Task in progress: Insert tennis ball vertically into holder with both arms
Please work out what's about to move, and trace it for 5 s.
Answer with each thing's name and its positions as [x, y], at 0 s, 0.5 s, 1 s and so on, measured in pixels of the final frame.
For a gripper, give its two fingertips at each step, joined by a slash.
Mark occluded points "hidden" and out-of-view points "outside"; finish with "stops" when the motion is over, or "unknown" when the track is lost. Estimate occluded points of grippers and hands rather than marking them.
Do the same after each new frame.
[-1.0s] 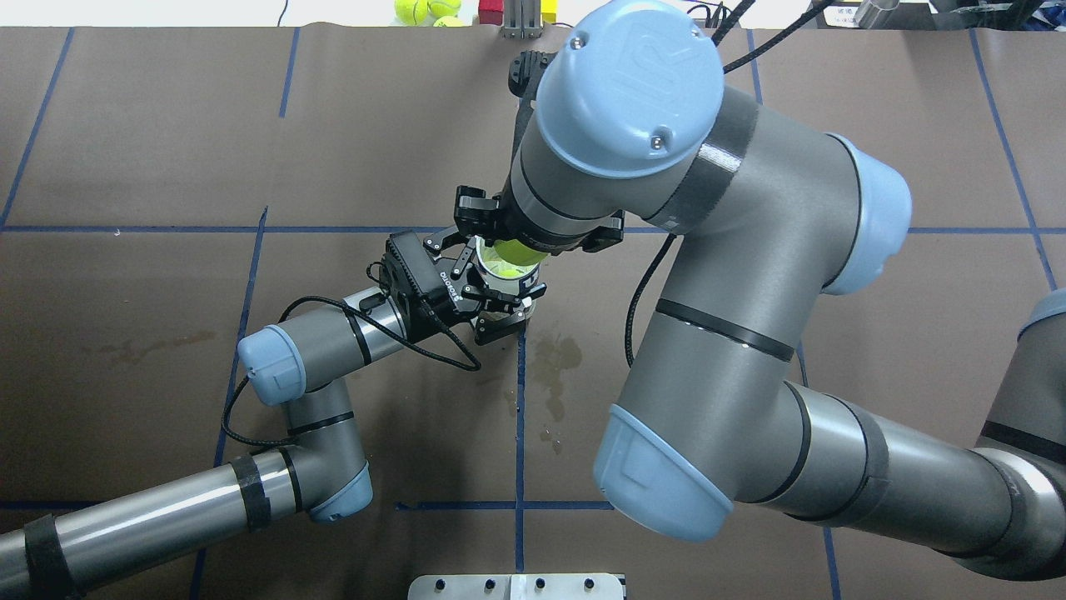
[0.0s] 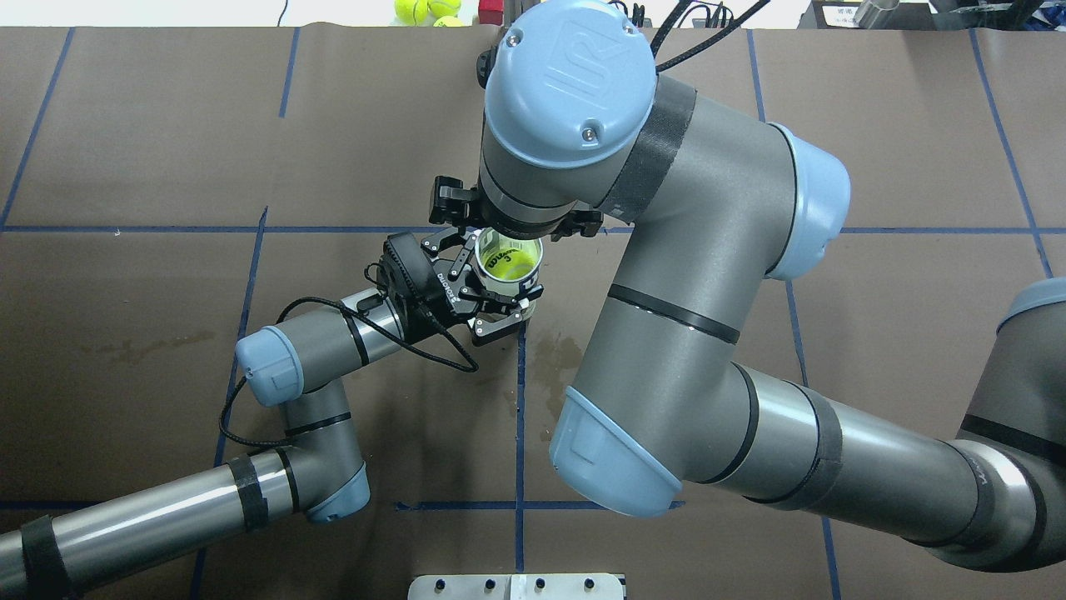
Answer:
robot's left gripper: [511, 241]/[542, 293] [509, 241]/[541, 294] [509, 240]/[542, 295] [513, 235]/[547, 292] [514, 223]/[549, 281] [508, 203]/[544, 261] [512, 192]/[550, 252] [509, 171]/[550, 234] [478, 133]/[516, 195] [373, 69]/[412, 121] [219, 32]/[260, 84]
robot's right gripper: [466, 224]/[550, 231] [466, 224]/[551, 229] [469, 223]/[553, 226] [469, 222]/[553, 226] [469, 223]/[554, 226] [474, 217]/[559, 219] [502, 179]/[589, 183] [618, 141]/[700, 138] [789, 110]/[864, 91] [960, 116]/[1028, 86] outside

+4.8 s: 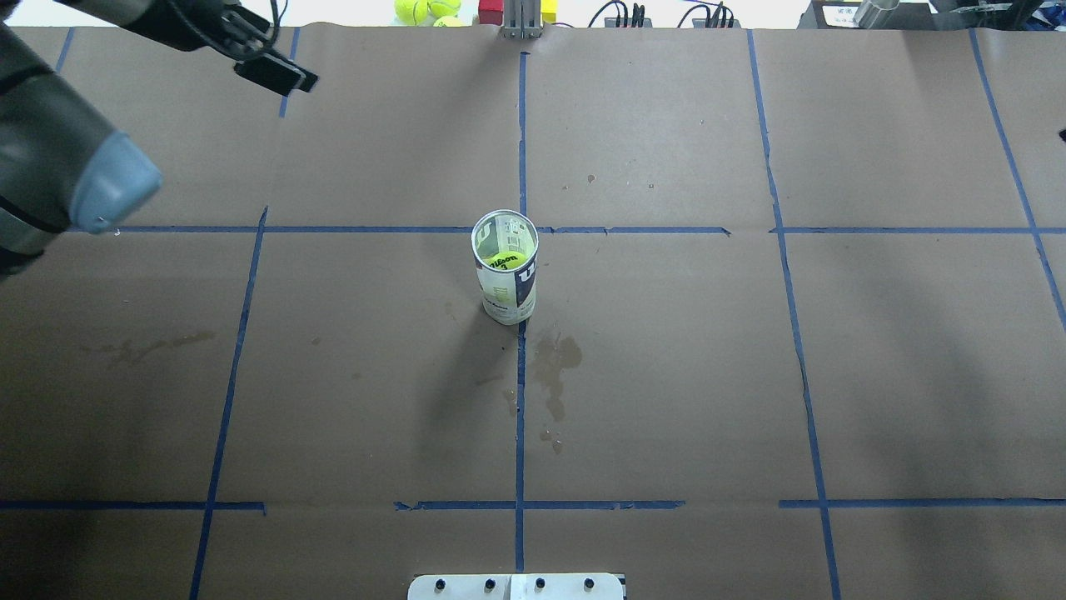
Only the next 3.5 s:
robot's left gripper: [277, 36]/[318, 87] [66, 46]/[114, 91] outside outside outside outside stops

